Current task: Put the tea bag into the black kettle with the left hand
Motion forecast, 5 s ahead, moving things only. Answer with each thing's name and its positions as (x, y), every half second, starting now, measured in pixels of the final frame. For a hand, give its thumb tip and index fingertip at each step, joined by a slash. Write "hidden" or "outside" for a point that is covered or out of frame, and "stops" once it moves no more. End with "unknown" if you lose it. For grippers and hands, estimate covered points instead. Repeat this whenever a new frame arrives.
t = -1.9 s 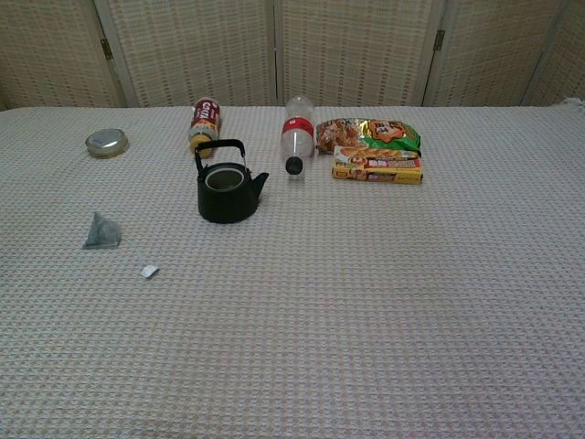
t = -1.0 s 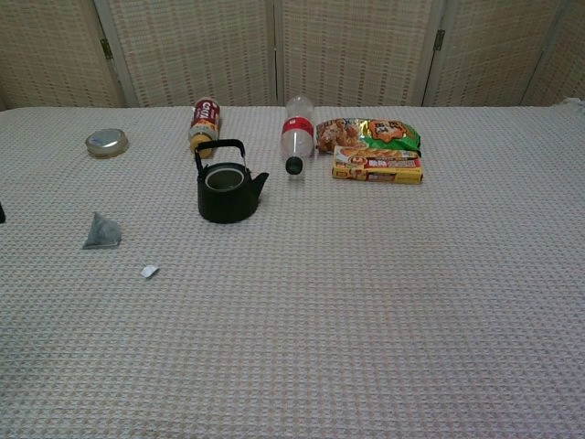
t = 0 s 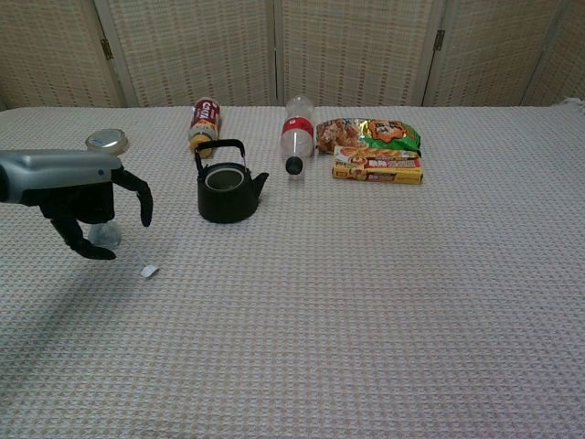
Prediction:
left robot hand: (114, 256)/(146, 225) (126, 263)/(149, 238) (135, 267)/(152, 249) (141, 271)/(158, 254) (146, 275)/(164, 258) (150, 278)/(168, 261) (148, 280)/(164, 264) (147, 281)/(160, 265) (148, 278)/(157, 265) (146, 271)/(153, 259) (145, 230)/(152, 216)

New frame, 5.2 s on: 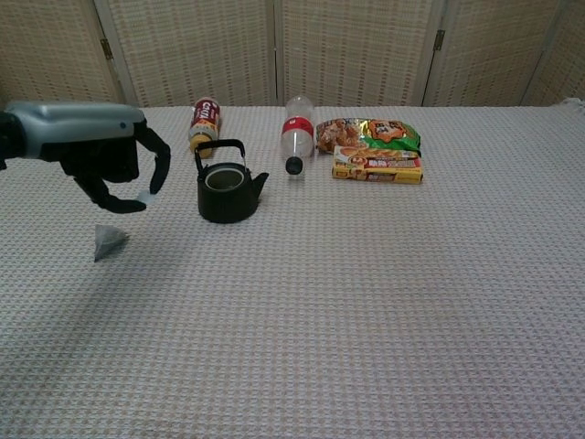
pyramid tea bag: (108, 240) (235, 221) (231, 191) (214, 179) (216, 166) (250, 156) (260, 153) (248, 165) (253, 147) (255, 148) (202, 167)
left robot hand: (145, 207)/(153, 192) (169, 135)/(177, 122) (195, 94)/(203, 80) (217, 76)/(225, 63) (226, 69)/(234, 56) (229, 65)/(237, 53) (231, 68)/(238, 57) (226, 70)/(233, 60) (219, 73)/(225, 62) (218, 64)/(223, 54) (207, 67)/(214, 56)

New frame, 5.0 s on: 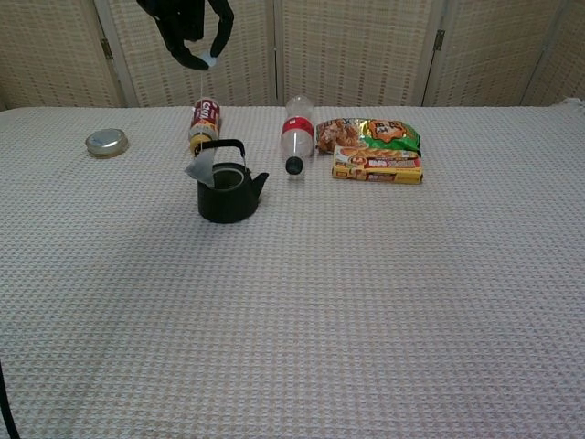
pyramid tea bag: (202, 167) (218, 160) (221, 177) (223, 179) stops
left robot hand: (207, 67)/(214, 56) (202, 69)/(208, 59) (203, 98)/(209, 87) (209, 130)/(216, 119) (215, 184)/(232, 164) (206, 228)/(255, 160) (194, 222)/(258, 151) (194, 189)/(257, 159) (181, 187)/(242, 170) (170, 190)/(231, 178) (164, 192)/(226, 181)

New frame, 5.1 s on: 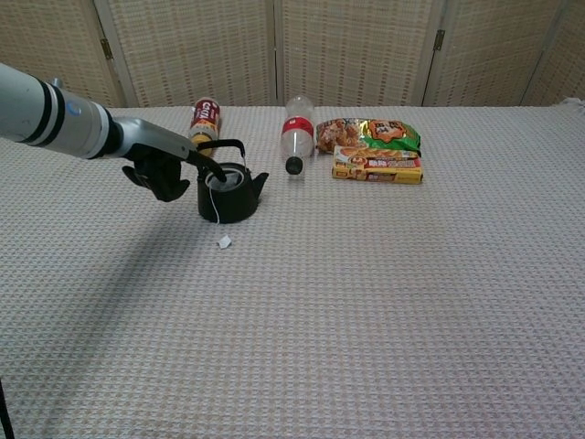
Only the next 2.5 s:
left robot hand: (163, 192)/(225, 181) (166, 199)/(225, 187) (160, 194)/(231, 180) (104, 164)/(175, 122) outside outside

